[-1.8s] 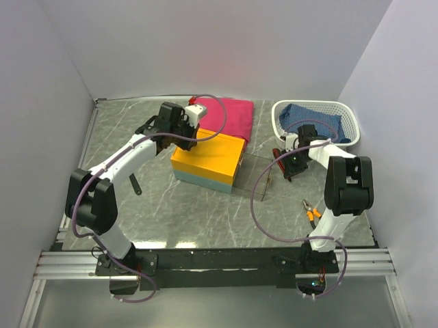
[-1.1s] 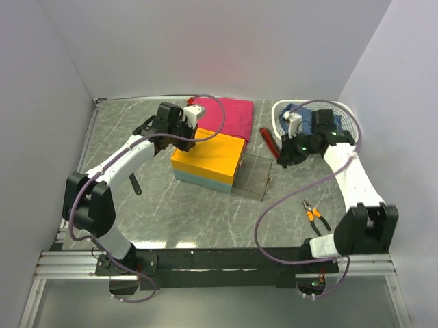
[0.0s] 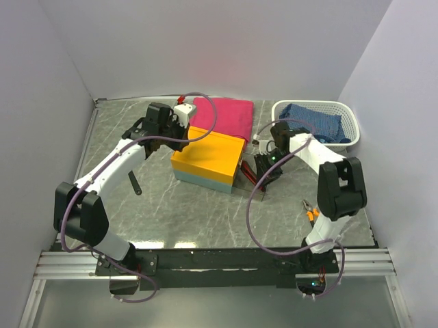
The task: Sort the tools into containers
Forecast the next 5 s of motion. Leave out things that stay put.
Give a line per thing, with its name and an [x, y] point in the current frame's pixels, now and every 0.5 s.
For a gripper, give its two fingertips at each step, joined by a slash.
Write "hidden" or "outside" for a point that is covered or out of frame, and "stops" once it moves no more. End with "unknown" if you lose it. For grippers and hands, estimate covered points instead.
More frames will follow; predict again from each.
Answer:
orange and black pliers: [315, 217] [315, 217] [315, 217] [316, 208] [317, 193] [317, 193] [317, 193] [317, 193] [299, 173] [274, 165] [258, 173]
robot's left gripper: [189, 143]/[189, 143] [191, 144]/[191, 145] [189, 142]/[198, 148] stops
robot's right gripper: [257, 187]/[259, 187] [257, 184]/[266, 180] [302, 216]/[312, 209] [311, 217]/[317, 213] [304, 177]/[304, 177] [300, 186]/[309, 183] [301, 192]/[309, 190] [307, 188]/[314, 187] [298, 182]/[298, 182] [267, 159]/[267, 159] [252, 168]/[252, 168]

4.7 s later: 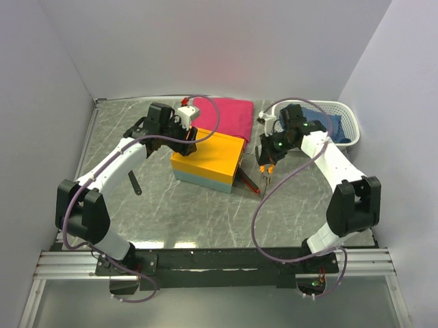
orange and black pliers: [266, 166] [255, 176] [257, 176] [255, 176] hidden hidden hidden hidden hidden hidden hidden
clear plastic drawer: [249, 176] [249, 176] [249, 176] [246, 176] [227, 172] [215, 169] stops
robot's left gripper: [187, 143]/[196, 149] [187, 143]/[196, 150] [180, 132]/[190, 137] [162, 130]/[162, 130] [173, 156]/[173, 156] [171, 156]/[171, 156] [122, 143]/[142, 143] [122, 151]/[132, 150] [117, 162]/[134, 158] [124, 163]/[134, 160] [127, 162]/[136, 159]
robot's right gripper: [260, 163]/[260, 163] [249, 170]/[254, 168] [272, 166]/[272, 166] [274, 179]/[274, 179] [253, 173]/[253, 173] [235, 172]/[235, 172] [242, 172]/[249, 173] [249, 179]/[257, 178] [249, 178]/[257, 178] [250, 178]/[258, 177] [251, 175]/[259, 174]

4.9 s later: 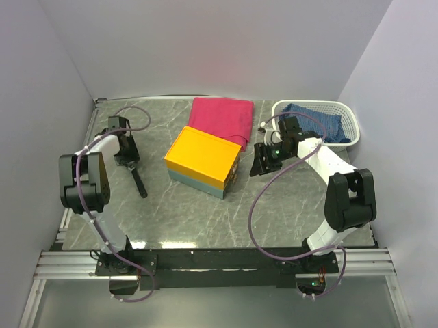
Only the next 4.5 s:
black adjustable wrench: [137, 179] [146, 155] [155, 135] [166, 118] [186, 139] [201, 153] [203, 155] stops
robot's left gripper: [127, 164]/[136, 161] [131, 142]/[140, 139] [134, 120]/[142, 118] [145, 105]/[152, 103] [179, 134]/[184, 131] [182, 138]/[187, 133] [190, 148]/[190, 148] [184, 140]/[190, 135] [146, 119]/[166, 119] [121, 145]/[144, 144]
robot's right gripper: [251, 174]/[259, 173] [253, 175]/[261, 173] [257, 175]/[265, 173] [259, 176]/[268, 174] [265, 177]/[274, 176] [267, 179]/[276, 177] [267, 179]/[276, 177] [267, 177]/[276, 175] [274, 154]/[293, 151] [280, 150]/[303, 147]

